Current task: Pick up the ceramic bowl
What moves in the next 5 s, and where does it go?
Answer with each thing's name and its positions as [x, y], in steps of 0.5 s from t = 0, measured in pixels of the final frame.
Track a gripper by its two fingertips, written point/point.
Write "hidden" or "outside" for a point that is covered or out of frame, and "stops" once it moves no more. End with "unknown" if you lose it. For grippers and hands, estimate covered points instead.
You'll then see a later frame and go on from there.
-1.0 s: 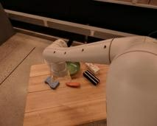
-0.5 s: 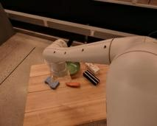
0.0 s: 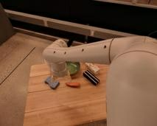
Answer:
robot's right gripper: [54, 83]/[70, 81] [54, 83]/[70, 81] [54, 83]/[70, 81] [55, 74]/[70, 71] [59, 68]/[73, 64] [67, 69]/[80, 66] [78, 66]/[90, 64] [79, 65]/[91, 63] [80, 63]/[92, 61] [76, 62]/[88, 61] [74, 65]/[86, 63]

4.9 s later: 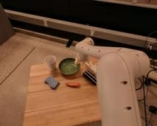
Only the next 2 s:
green ceramic bowl: [69, 67] [69, 67] [69, 67] [70, 66] [71, 64]
robot's right gripper: [75, 65]/[87, 63] [70, 68]/[81, 66] [75, 70]/[81, 68] [79, 67]/[80, 67] [79, 57]/[79, 56]

